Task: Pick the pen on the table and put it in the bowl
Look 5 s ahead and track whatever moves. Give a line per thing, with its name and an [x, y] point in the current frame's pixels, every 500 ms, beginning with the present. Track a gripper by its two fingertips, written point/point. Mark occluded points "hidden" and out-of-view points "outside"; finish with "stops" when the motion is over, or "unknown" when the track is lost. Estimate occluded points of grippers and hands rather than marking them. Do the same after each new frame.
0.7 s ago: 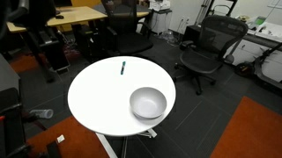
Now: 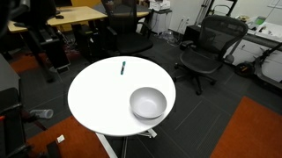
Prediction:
gripper: [65, 70]/[49, 48] [77, 56]/[59, 41] [97, 44]/[79, 38] [110, 48]/[93, 46] [120, 52]/[105, 51] [124, 56]/[110, 56] [127, 59]/[113, 59] [128, 62]/[114, 62] [128, 65]/[115, 64] [127, 66]/[114, 66] [123, 68]/[115, 68]

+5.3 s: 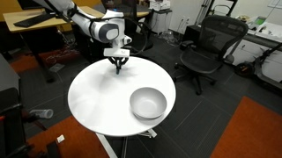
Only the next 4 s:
teal pen: [119, 68] [122, 64] [135, 57] [144, 61] [148, 75] [148, 89] [148, 101] [146, 103] [145, 104]
gripper: [121, 68]/[118, 68] [124, 65]/[121, 65] [137, 56]/[135, 56] [150, 59]/[147, 59] [152, 76]/[149, 74] [150, 91]/[148, 89] [153, 96]/[147, 91] [156, 98]/[144, 86] [156, 98]/[144, 86]

